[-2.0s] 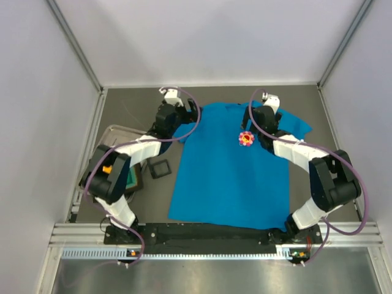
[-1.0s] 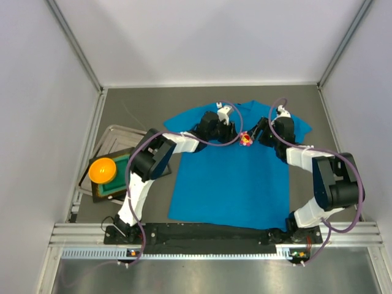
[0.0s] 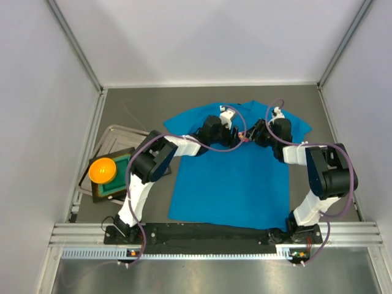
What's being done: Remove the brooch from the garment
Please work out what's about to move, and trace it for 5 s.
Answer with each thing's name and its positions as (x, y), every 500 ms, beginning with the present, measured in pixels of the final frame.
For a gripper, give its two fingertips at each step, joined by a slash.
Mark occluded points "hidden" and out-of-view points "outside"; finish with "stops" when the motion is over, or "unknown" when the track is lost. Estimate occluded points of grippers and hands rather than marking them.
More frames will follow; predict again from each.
robot's left gripper: (232, 136)/(240, 141) (236, 137)/(245, 146) (237, 133)/(242, 136) (224, 130)/(233, 135) (207, 121)/(213, 122) (210, 126)/(215, 126) (211, 128)/(217, 128) (212, 128)/(217, 128) (218, 127)/(223, 128) (229, 133)/(232, 133) (236, 137)/(238, 137)
robot's right gripper: (244, 133)/(251, 137) (242, 132)/(248, 136) (244, 133)/(250, 137) (249, 136)/(262, 135) (242, 142)/(249, 137) (234, 134)/(240, 132) (235, 137)/(244, 135) (241, 134)/(245, 133) (243, 132)/(243, 132) stops

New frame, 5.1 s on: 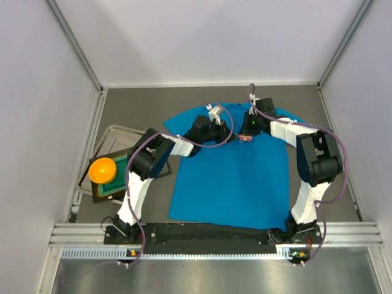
robot's left gripper: (235, 136)/(237, 137) (235, 137)/(236, 137) (235, 137)/(237, 137) (240, 137)/(241, 137) (245, 136)/(246, 136) (247, 133)/(249, 133) (248, 135)/(250, 135) (247, 134)/(249, 134) (245, 133)/(246, 133) (232, 134)/(233, 134) (228, 134)/(230, 134)
robot's right gripper: (239, 133)/(239, 133) (244, 129)/(244, 129) (242, 128)/(242, 128) (243, 129)/(243, 129) (245, 129)/(248, 130) (254, 135)/(261, 136) (251, 139)/(260, 139) (250, 138)/(260, 136) (248, 137)/(257, 135) (243, 137)/(253, 134) (242, 133)/(252, 131)

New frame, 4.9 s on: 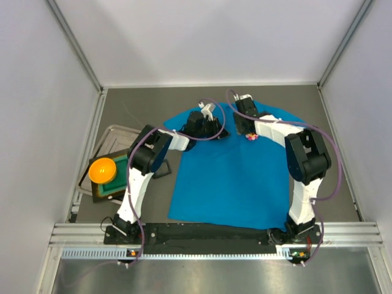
robot's left gripper: (228, 134)/(230, 134) (228, 134)/(230, 134) (228, 134)/(230, 134) (233, 134)/(234, 134) (240, 137)/(241, 137) (246, 136)/(247, 136) (250, 141)/(250, 141) (253, 142)/(253, 142) (250, 142)/(250, 143) (246, 141)/(247, 141) (245, 141)/(246, 141)
robot's right gripper: (242, 131)/(252, 129) (247, 135)/(253, 134) (248, 133)/(250, 132) (246, 136)/(248, 136) (254, 135)/(254, 136) (256, 136)/(257, 136) (258, 139)/(259, 139) (258, 140)/(259, 140) (256, 138)/(262, 142) stops

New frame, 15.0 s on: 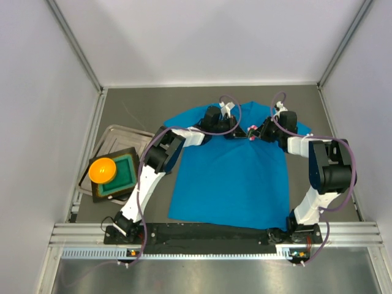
robot's left gripper: (247, 136)/(247, 136) (247, 136)/(248, 136) (246, 134)/(247, 134) (249, 133)/(249, 133) (249, 134)/(249, 134) (250, 133)/(250, 133) (251, 135)/(251, 135) (248, 136)/(248, 136) (245, 138)/(245, 138) (242, 136)/(243, 136) (239, 137)/(241, 137)

